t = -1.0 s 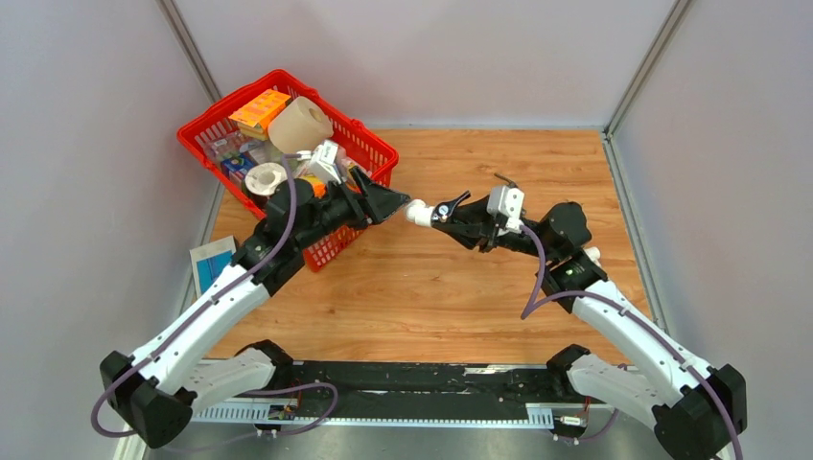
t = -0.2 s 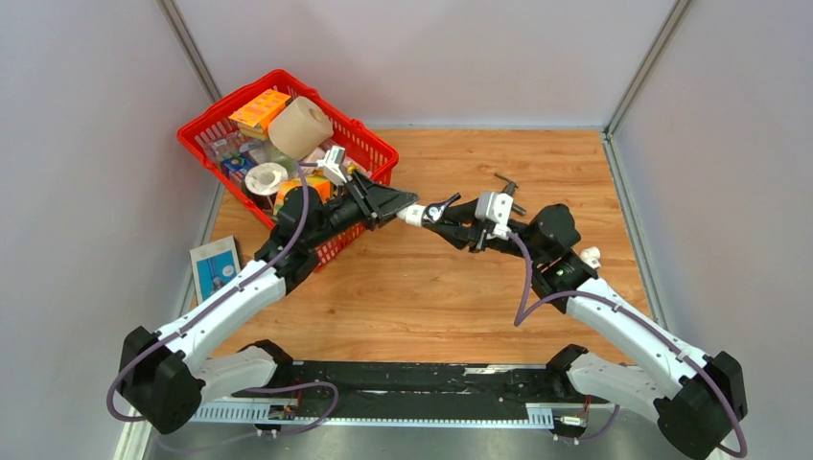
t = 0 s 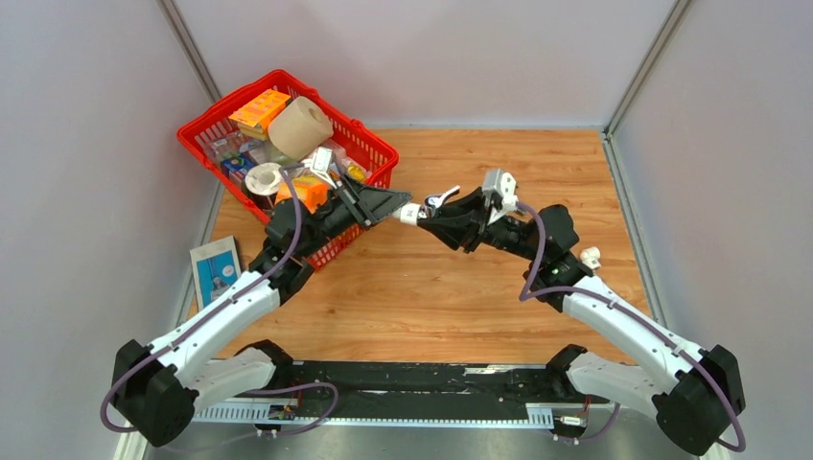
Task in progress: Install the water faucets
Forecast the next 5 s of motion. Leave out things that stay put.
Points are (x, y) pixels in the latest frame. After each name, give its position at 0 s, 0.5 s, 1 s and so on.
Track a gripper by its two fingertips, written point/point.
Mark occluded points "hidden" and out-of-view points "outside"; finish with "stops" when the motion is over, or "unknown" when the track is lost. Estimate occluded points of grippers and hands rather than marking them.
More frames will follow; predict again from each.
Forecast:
chrome faucet with white elbow fitting: (423, 210) (410, 212) (403, 215) (417, 217) (429, 219) (429, 221) (426, 224) (424, 221) (424, 216) (423, 211) (430, 213)
robot's left gripper: (407, 195)/(410, 193) (387, 202)/(394, 214) (376, 208)/(393, 236) (366, 180)/(390, 192) (405, 210)/(414, 220) (412, 220)/(415, 229) (413, 230)/(414, 234) (396, 225)/(401, 241) (399, 238)/(399, 238) (368, 208)/(389, 229) (380, 200)/(404, 230)
robot's right gripper: (420, 219)/(423, 211) (407, 216)/(408, 215) (405, 217)/(406, 217) (430, 218)/(433, 209) (429, 226)/(430, 216) (428, 229)/(429, 219) (426, 231)/(426, 221) (415, 233)/(414, 225) (402, 234)/(404, 235) (419, 220)/(421, 220) (438, 217)/(440, 210)

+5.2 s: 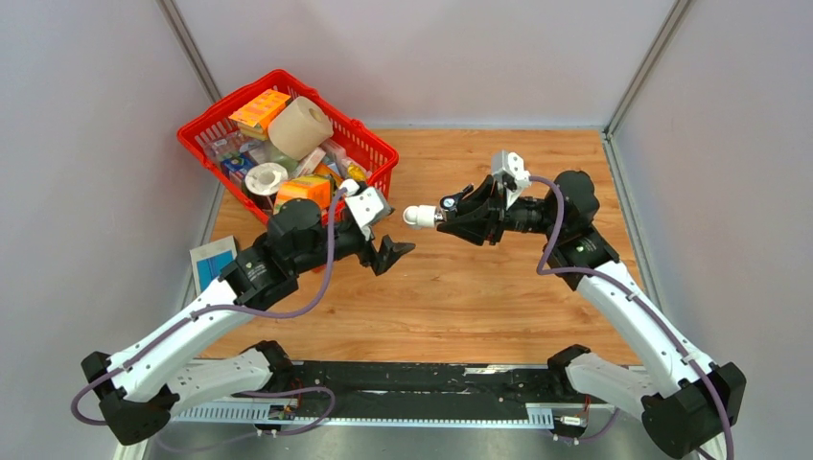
chrome faucet with white elbow fitting: (433, 213) (426, 221) (416, 224) (468, 181) (480, 194) (450, 206) (449, 200) stops
robot's left gripper: (395, 211)/(414, 244) (412, 221)/(419, 239) (402, 218)/(413, 236) (386, 206)/(405, 232) (319, 171)/(351, 185) (276, 172)/(321, 177) (271, 172)/(316, 175) (269, 172)/(315, 175) (267, 172)/(313, 175) (258, 175)/(305, 175) (218, 188)/(266, 179)
robot's right gripper: (437, 226)/(437, 217) (426, 234)/(425, 226) (420, 235)/(419, 227) (454, 190)/(457, 186) (481, 197)/(485, 198) (445, 204)/(449, 207) (448, 199)/(454, 203) (455, 203)/(471, 214) (468, 206)/(495, 217) (524, 170)/(561, 182) (596, 189)/(641, 208)

